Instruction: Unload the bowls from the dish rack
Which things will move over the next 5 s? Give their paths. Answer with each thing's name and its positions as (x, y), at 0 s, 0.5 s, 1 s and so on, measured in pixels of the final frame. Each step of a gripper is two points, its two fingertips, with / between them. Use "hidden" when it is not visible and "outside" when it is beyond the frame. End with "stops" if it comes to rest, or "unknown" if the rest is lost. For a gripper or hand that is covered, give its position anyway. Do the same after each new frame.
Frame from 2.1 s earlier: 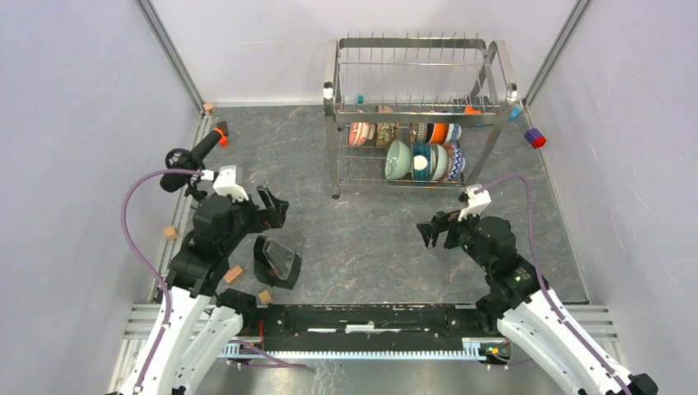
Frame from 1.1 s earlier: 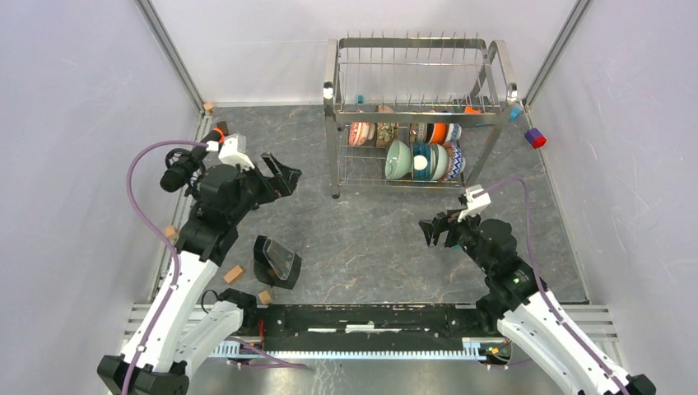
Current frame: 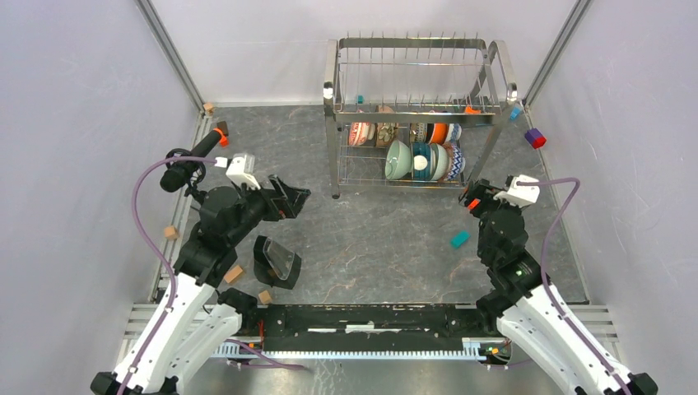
steel dish rack: (414, 116) (414, 116) (414, 116) (412, 118) (406, 122) (399, 126) (396, 128) (391, 131) (383, 136) (376, 140) (374, 142)
pale green bowl: (398, 160) (398, 160) (398, 161) (397, 161) (392, 164) (386, 167) (384, 168) (381, 172) (374, 179) (369, 185) (368, 186)
robot's left gripper: (283, 191)/(308, 191) (280, 189)/(305, 190) (281, 190)/(306, 190) (281, 190)/(306, 190) (281, 189)/(306, 189) (288, 168)/(313, 166) (301, 141)/(326, 145) (313, 134)/(320, 136) (308, 148)/(316, 150) (292, 170)/(299, 171) (275, 181)/(305, 183)
robot's right gripper: (474, 179)/(502, 188) (477, 159)/(502, 169) (479, 151)/(490, 155) (478, 155)/(485, 156) (466, 167)/(473, 169) (460, 175)/(466, 176) (459, 177)/(465, 178) (458, 178)/(464, 178) (457, 179)/(463, 180) (447, 184)/(453, 183) (434, 205)/(456, 202)

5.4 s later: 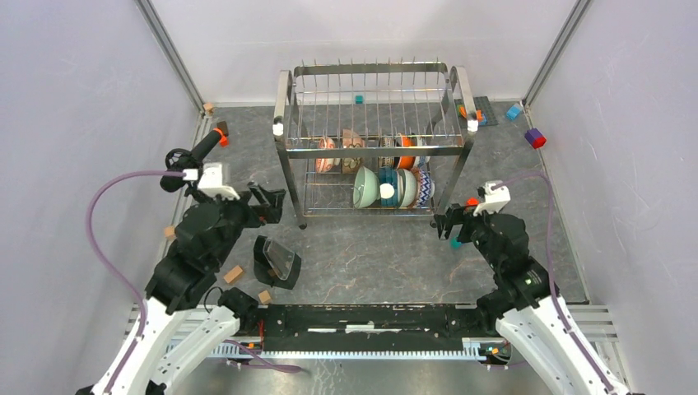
robot's left gripper: (253, 191)/(284, 189) (281, 206)/(308, 209) (315, 221)/(343, 232) (346, 212)/(372, 219) (349, 209)/(369, 212) (356, 200)/(373, 203) (362, 194)/(372, 197) (369, 193)/(374, 194) (369, 190)/(372, 191) (364, 190)/(367, 191) (362, 190)/(365, 191)
robot's right gripper: (436, 214)/(466, 210) (436, 221)/(465, 218) (433, 225)/(461, 221) (432, 225)/(458, 222) (430, 226)/(454, 222) (429, 227)/(451, 223) stops

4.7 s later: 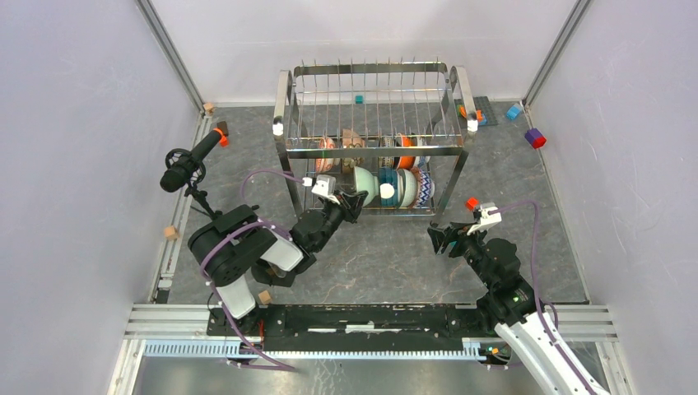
robot's left gripper: (364, 190)/(367, 191) (360, 191)/(363, 192) (362, 185)/(363, 185) (359, 182)/(359, 182) (355, 185)/(370, 187) (353, 197)/(371, 207) (342, 208)/(359, 211) (337, 216)/(359, 201) (352, 219)/(362, 203) (356, 210)/(361, 199) (353, 208)/(356, 199)

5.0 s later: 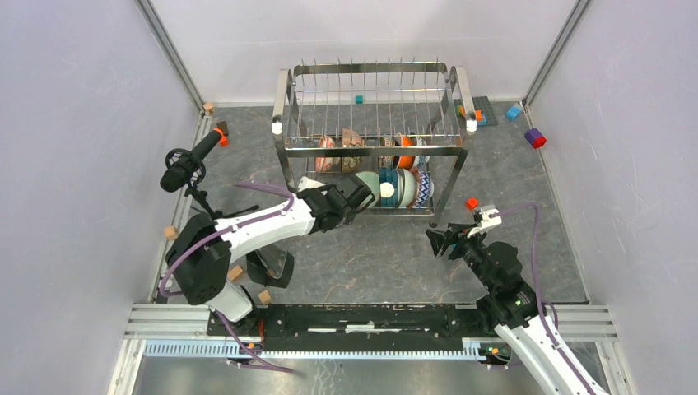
pale green bowl: (363, 190) (363, 188) (362, 188) (354, 188) (354, 192) (354, 213) (355, 236) (366, 275) stops
robot's left gripper: (352, 208)/(356, 199) (353, 204)/(353, 204) (352, 203)/(352, 203) (339, 202)/(339, 202) (337, 204)/(337, 204) (329, 212)/(329, 212) (333, 235)/(333, 235) (348, 269)/(348, 269) stops
robot's right gripper: (426, 230)/(446, 225) (426, 230)/(446, 225) (426, 230)/(446, 225) (426, 231)/(446, 225) (428, 230)/(448, 225) (433, 225)/(457, 218) (424, 240)/(447, 230) (412, 255)/(429, 243) (409, 258)/(423, 246) (401, 264)/(414, 251) (389, 274)/(403, 261)

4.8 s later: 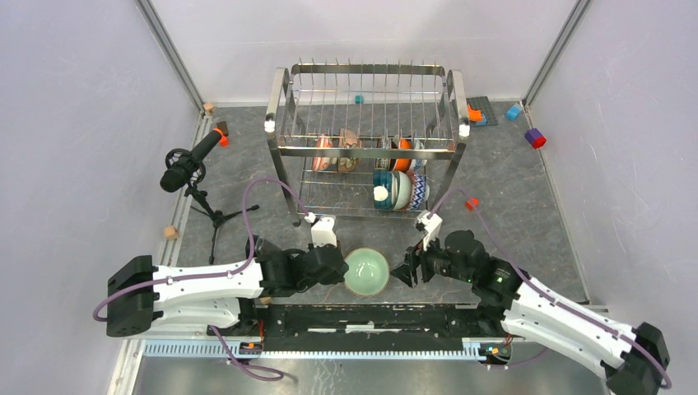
pale green bowl: (365, 272) (361, 272) (360, 273) (360, 273) (363, 274) (367, 275) (380, 277) (379, 247) (400, 137) (468, 108) (536, 85)
robot's left gripper: (346, 266)/(346, 266) (342, 268)/(342, 268) (341, 269)/(341, 269) (341, 269)/(341, 269) (342, 269)/(342, 269) (339, 272)/(346, 272) (337, 263)/(360, 263) (313, 244)/(333, 241) (313, 248)/(336, 245) (323, 252)/(345, 250) (329, 255)/(351, 252)
robot's right gripper: (391, 271)/(404, 257) (383, 269)/(397, 258) (375, 268)/(388, 258) (373, 268)/(383, 260) (376, 266)/(381, 262) (377, 259)/(377, 259) (393, 262)/(393, 262) (390, 225)/(390, 225) (430, 117)/(430, 117) (525, 47)/(525, 47) (586, 55)/(586, 55)

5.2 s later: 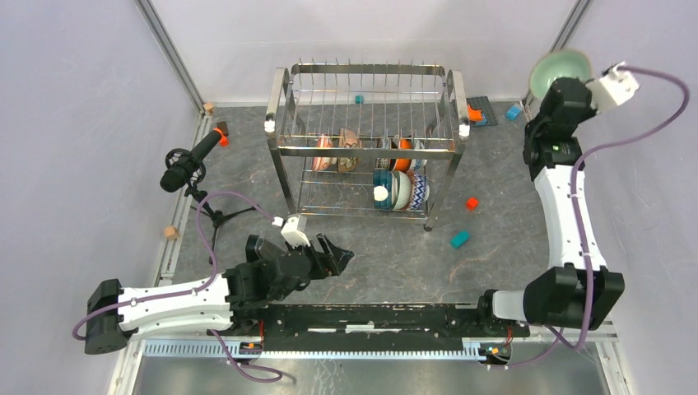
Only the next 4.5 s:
pale green bowl: (561, 77) (534, 111) (516, 130) (498, 148) stops
robot's left gripper: (330, 255)/(352, 252) (327, 260)/(349, 258) (323, 263)/(346, 262) (322, 265)/(346, 263) (322, 265)/(346, 264) (322, 263)/(346, 261) (322, 249)/(347, 249) (325, 241)/(348, 243) (324, 233)/(349, 237) (304, 226)/(331, 229)
robot's right gripper: (577, 95)/(577, 95) (524, 146)/(524, 146) (511, 158)/(511, 158) (515, 159)/(515, 159) (513, 151)/(519, 157) (513, 140)/(529, 156) (495, 148)/(513, 164) (467, 196)/(486, 205) (431, 219)/(451, 214) (429, 210)/(448, 202)

